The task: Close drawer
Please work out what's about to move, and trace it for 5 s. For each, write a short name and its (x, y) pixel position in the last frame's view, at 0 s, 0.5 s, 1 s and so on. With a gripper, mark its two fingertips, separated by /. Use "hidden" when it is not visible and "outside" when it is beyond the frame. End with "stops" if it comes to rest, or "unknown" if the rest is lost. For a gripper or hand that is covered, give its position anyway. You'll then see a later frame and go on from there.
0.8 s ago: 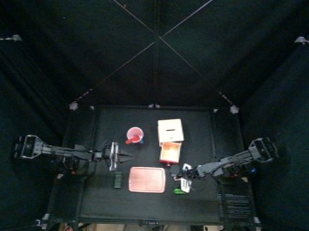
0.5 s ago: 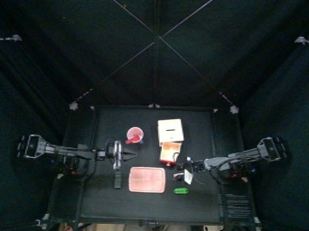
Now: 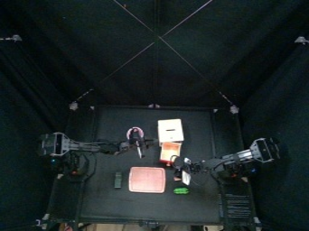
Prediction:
wooden drawer with red front: (170, 153) (170, 153) (170, 153) (170, 152) (171, 148) (170, 145) (170, 142) (170, 138) stops
left gripper: (157, 140)/(157, 143) (163, 128)/(163, 131) (167, 122)/(166, 123) (167, 121)/(166, 123) (167, 120)/(166, 122) (167, 119)/(166, 121) (167, 119)/(166, 121) (167, 119)/(166, 121) (169, 120)/(168, 122) (171, 122)/(170, 124) (173, 124)/(172, 126)
right gripper: (174, 176)/(174, 174) (173, 172)/(173, 170) (172, 169)/(172, 167) (171, 165)/(171, 163) (170, 161)/(170, 159) (169, 157)/(170, 155) (169, 154)/(170, 152) (169, 150)/(169, 148) (168, 148)/(169, 146) (168, 148)/(168, 146) (171, 148)/(171, 146)

